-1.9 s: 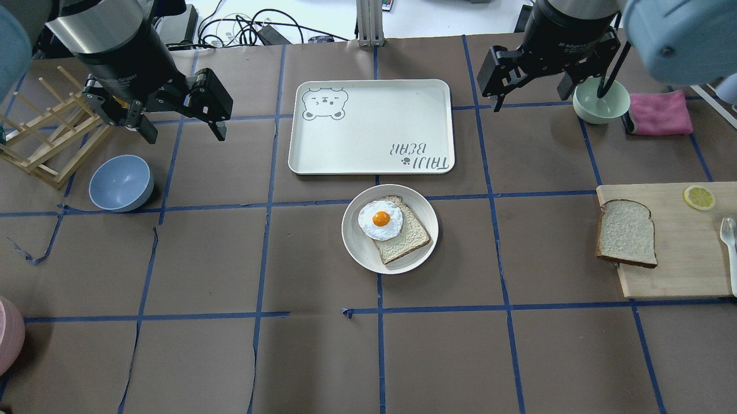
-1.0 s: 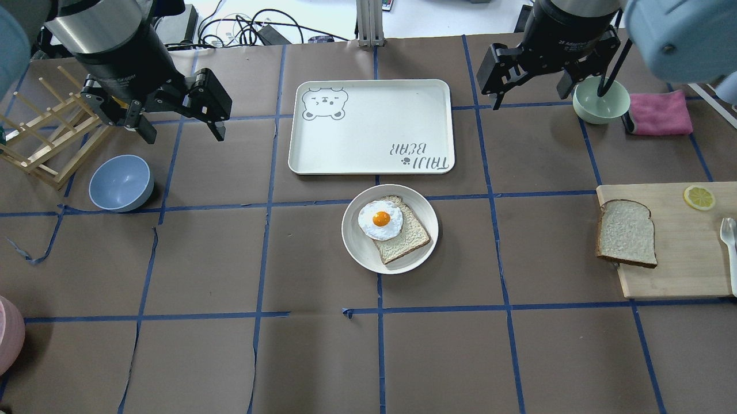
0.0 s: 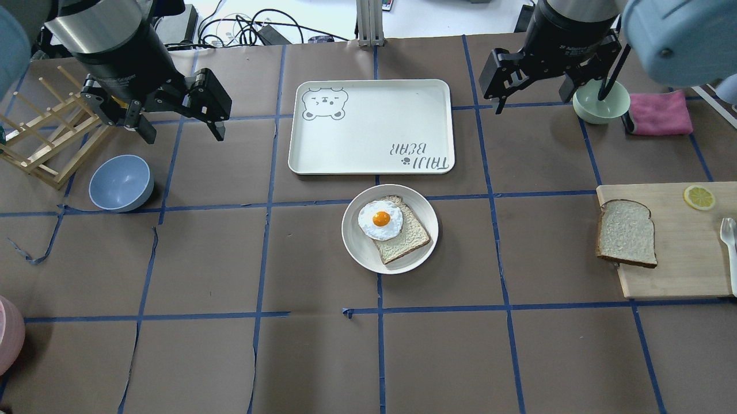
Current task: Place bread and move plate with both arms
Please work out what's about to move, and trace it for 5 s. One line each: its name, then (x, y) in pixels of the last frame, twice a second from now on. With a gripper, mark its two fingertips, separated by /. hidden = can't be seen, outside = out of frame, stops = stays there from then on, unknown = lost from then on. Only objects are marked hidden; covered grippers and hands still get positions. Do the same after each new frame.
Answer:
robot's right gripper: (498, 108)/(560, 98) (500, 106)/(562, 96) (508, 119)/(569, 109) (527, 136)/(586, 128) (529, 141)/(587, 132) (554, 176)/(608, 171) (582, 224)/(632, 224) (587, 240)/(636, 240) (586, 235)/(633, 234) (598, 235)/(620, 234) (605, 235)/(612, 234)

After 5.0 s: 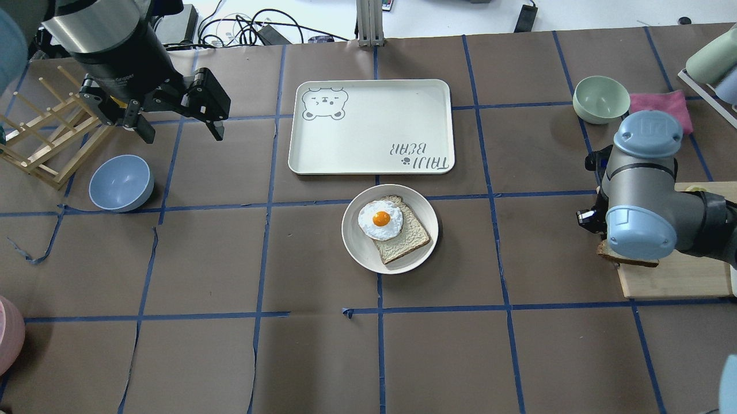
bread slice with dark crust: (628, 232) (621, 217) (584, 173) (476, 176) (406, 216) hidden hidden hidden hidden (402, 220) (402, 220)
robot's left gripper: (156, 139)/(219, 136) (156, 139)/(219, 136) (156, 139)/(219, 136) (156, 139)/(219, 136) (155, 139)/(218, 136) (155, 139)/(218, 136) (155, 139)/(218, 136) (155, 139)/(218, 136) (155, 139)/(218, 136) (155, 139)/(218, 136) (174, 147)/(233, 142)
robot's right gripper: (605, 235)/(612, 234) (601, 222)/(605, 222) (555, 172)/(559, 171) (447, 169)/(451, 168) (379, 199)/(382, 199) (375, 208)/(379, 208) (387, 211)/(391, 210) (389, 218)/(393, 218) (378, 223)/(395, 223) (367, 209)/(400, 212) (415, 142)/(461, 140)

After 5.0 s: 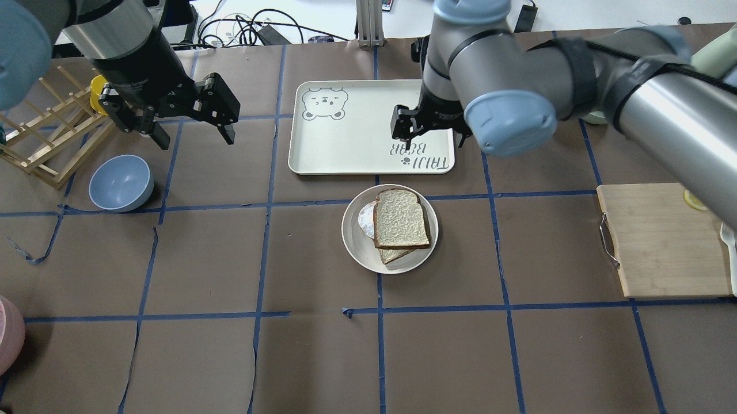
bread slice with dark crust: (402, 220) (402, 220) (402, 220) (402, 220) (401, 220) (397, 224) (396, 207) (385, 168) (381, 134) (379, 124) (379, 124)
round white plate: (390, 229) (390, 229) (390, 229) (390, 229) (390, 229) (387, 232) (386, 215) (376, 177) (371, 143) (371, 132) (370, 132)
fried egg: (380, 220) (380, 220) (380, 220) (380, 220) (380, 220) (378, 223) (377, 205) (367, 166) (363, 134) (363, 123) (363, 124)
pale bread slice: (397, 230) (397, 230) (397, 230) (397, 230) (397, 231) (393, 234) (392, 217) (382, 178) (375, 145) (374, 134) (374, 133)
robot's left gripper: (171, 146)/(230, 140) (241, 192)/(290, 179) (300, 245)/(342, 228) (326, 270)/(361, 250) (342, 267)/(360, 256) (349, 259)/(354, 256) (349, 239)/(351, 237) (338, 195)/(340, 194) (331, 157)/(333, 156) (334, 146)/(336, 145) (333, 149)/(338, 145)
robot's right gripper: (410, 146)/(456, 144) (482, 93)/(539, 80) (513, 89)/(573, 78) (512, 88)/(573, 76) (501, 94)/(561, 81) stops

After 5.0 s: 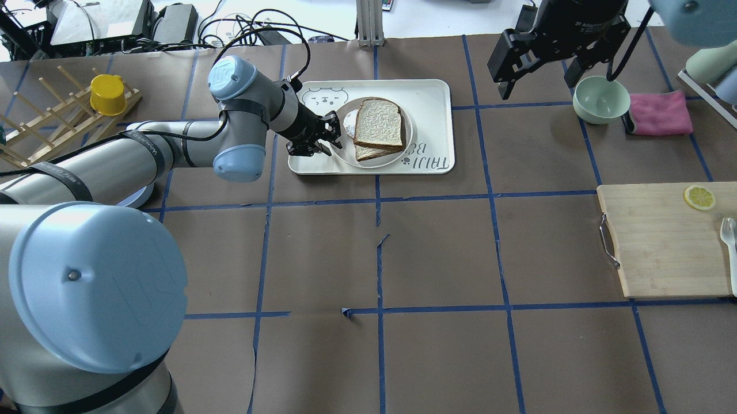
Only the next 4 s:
robot's left gripper: (333, 149)/(338, 146) (314, 143)/(343, 122) (296, 147)/(334, 122) (264, 179)/(316, 159) (209, 172)/(268, 168) (185, 158)/(245, 155) (182, 144)/(242, 140) (175, 131)/(235, 126) (163, 119)/(225, 113)

